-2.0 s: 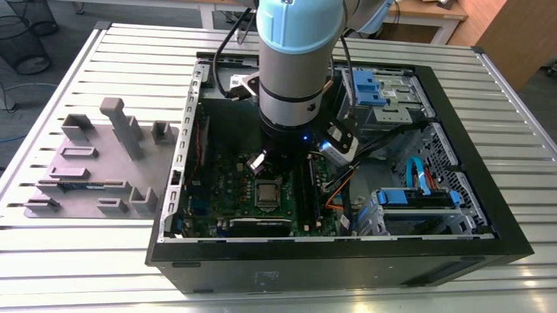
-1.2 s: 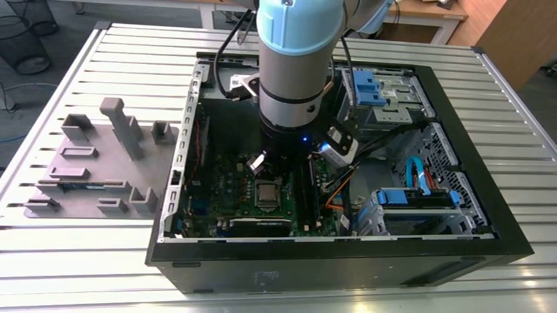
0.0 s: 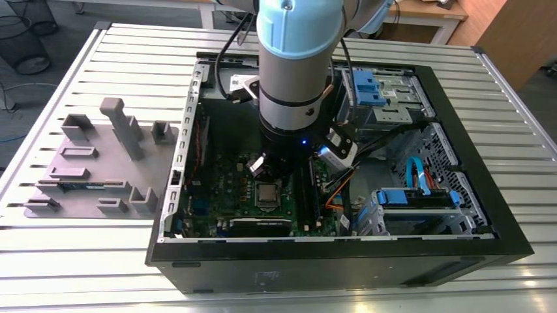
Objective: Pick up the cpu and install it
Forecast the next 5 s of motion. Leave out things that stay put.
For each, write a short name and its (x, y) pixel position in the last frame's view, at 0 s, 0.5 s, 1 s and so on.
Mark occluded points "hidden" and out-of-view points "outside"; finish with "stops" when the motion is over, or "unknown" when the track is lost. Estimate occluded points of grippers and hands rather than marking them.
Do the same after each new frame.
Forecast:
metal CPU socket lever: (282, 171) (282, 172) (282, 173) (282, 174) (282, 175) (282, 177) (283, 179) (283, 180) stops

